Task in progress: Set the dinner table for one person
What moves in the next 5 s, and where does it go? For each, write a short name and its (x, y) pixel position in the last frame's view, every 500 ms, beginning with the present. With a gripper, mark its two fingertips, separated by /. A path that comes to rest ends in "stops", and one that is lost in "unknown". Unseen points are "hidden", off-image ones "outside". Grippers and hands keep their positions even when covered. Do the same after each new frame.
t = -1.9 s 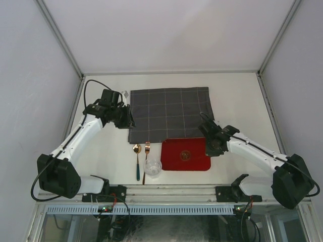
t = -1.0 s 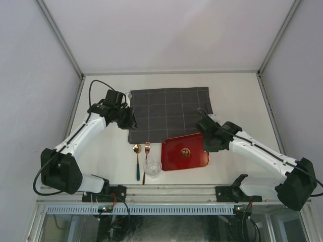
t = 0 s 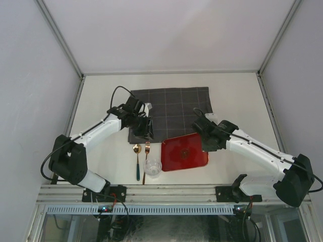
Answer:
red rectangular tray: (185, 152) (184, 152) (183, 153) (183, 153) (184, 153) (184, 152) (183, 147) (181, 140) (180, 129) (176, 118) (172, 111)
robot's left gripper: (149, 139)/(154, 139) (152, 151)/(156, 151) (157, 152)/(162, 153) (160, 154)/(163, 154) (162, 154)/(162, 154) (162, 151)/(162, 151) (160, 143)/(160, 143) (158, 136)/(158, 136) (158, 124)/(158, 124) (154, 117)/(154, 117) (151, 110)/(151, 110)
robot's right gripper: (207, 149)/(207, 149) (207, 149)/(207, 149) (206, 150)/(206, 150) (205, 150)/(206, 150) (207, 151)/(208, 151) (208, 152)/(209, 152) (208, 150)/(209, 150) (205, 144)/(205, 144) (203, 132)/(204, 132) (198, 118)/(198, 117) (193, 110)/(194, 110)

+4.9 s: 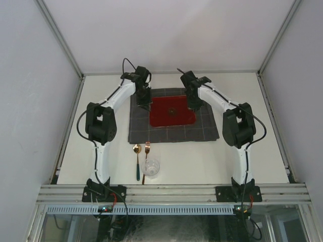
red rectangular tray: (172, 111) (172, 114) (168, 110) (162, 108) (163, 112) stops
robot's left gripper: (151, 110)/(151, 110) (150, 117)/(150, 117) (162, 128)/(162, 128) (170, 136)/(170, 136) (156, 124)/(160, 124) (143, 114)/(150, 114) (141, 119)/(146, 119) (138, 120)/(142, 120) (139, 119)/(143, 118) (141, 123)/(145, 122) (144, 122)/(144, 122)
robot's right gripper: (193, 111)/(194, 111) (192, 110)/(192, 110) (187, 105)/(187, 105) (183, 105)/(183, 105) (185, 111)/(185, 111) stops

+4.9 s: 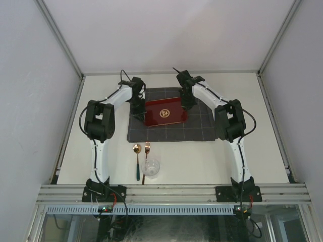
red rectangular tray: (165, 111) (166, 111) (170, 111) (170, 116) (171, 117) (171, 118) (172, 120) stops
robot's left gripper: (144, 122)/(144, 122) (145, 122)/(145, 122) (150, 124)/(150, 124) (151, 130)/(151, 130) (153, 131)/(153, 131) (155, 132)/(155, 132) (159, 136)/(159, 136) (165, 140)/(165, 140) (159, 135)/(166, 135) (145, 117)/(153, 116) (142, 118)/(149, 118)
robot's right gripper: (186, 110)/(186, 110) (187, 109)/(187, 109) (190, 107)/(190, 107) (190, 110)/(190, 110) (190, 111)/(190, 111) (191, 111)/(191, 111) (191, 112)/(193, 112) (189, 110)/(192, 109) (193, 108)/(198, 108) (197, 119)/(201, 119) (195, 120)/(199, 120)

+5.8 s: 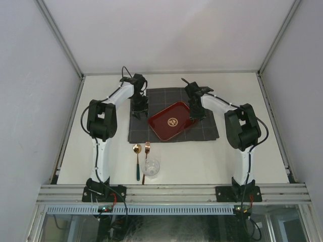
robot's left gripper: (141, 119)/(148, 118) (141, 120)/(147, 119) (140, 117)/(146, 116) (143, 119)/(149, 119) (144, 122)/(150, 121) (146, 124)/(147, 124) (147, 125)/(147, 125) (148, 124)/(148, 124) (153, 132)/(153, 132) (155, 133)/(155, 133) (157, 133)/(157, 133)
robot's right gripper: (193, 121)/(197, 121) (194, 122)/(197, 122) (194, 122)/(196, 122) (193, 122)/(196, 122) (193, 121)/(196, 121) (194, 121)/(194, 121) (193, 118)/(193, 118) (192, 108)/(192, 108) (192, 108)/(192, 108) (190, 107)/(191, 107) (188, 102)/(189, 102)

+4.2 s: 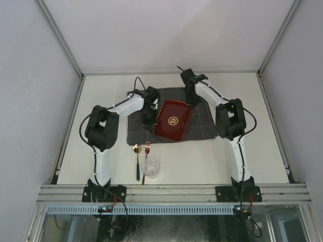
robot's left gripper: (153, 132)/(153, 132) (156, 132)/(156, 132) (160, 135)/(160, 135) (163, 139)/(163, 139) (163, 138)/(167, 138) (163, 125)/(172, 126) (145, 104)/(155, 104) (146, 111)/(155, 111) (147, 113)/(155, 114) (148, 115)/(157, 115) (149, 115)/(158, 116)
robot's right gripper: (191, 108)/(192, 108) (190, 106)/(190, 105) (187, 101)/(187, 101) (184, 106)/(185, 106) (182, 106)/(184, 106) (178, 111)/(188, 110) (184, 119)/(194, 118) (187, 128)/(196, 128) (189, 135)/(197, 134) (190, 132)/(199, 132) (194, 131)/(203, 132)

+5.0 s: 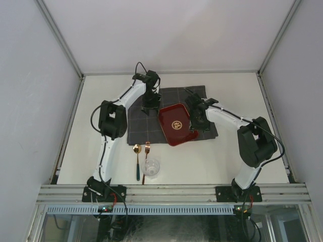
red rectangular tray: (178, 125) (178, 125) (177, 124) (176, 124) (176, 124) (177, 120) (178, 112) (179, 112) (179, 117) (178, 121) (176, 123)
robot's left gripper: (150, 115)/(158, 115) (151, 112)/(159, 112) (152, 114)/(158, 114) (155, 113)/(156, 114) (156, 114)/(156, 114) (155, 115)/(155, 115) (153, 117)/(153, 117) (152, 110)/(158, 110) (156, 113)/(163, 113) (156, 114)/(162, 114) (159, 114)/(159, 114)
robot's right gripper: (194, 131)/(203, 132) (194, 133)/(202, 133) (196, 134)/(198, 134) (196, 135)/(197, 135) (196, 135)/(197, 135) (197, 132)/(198, 132) (197, 118)/(197, 118) (197, 122)/(197, 122) (197, 127)/(197, 127) (196, 132)/(197, 132) (195, 134)/(196, 134)

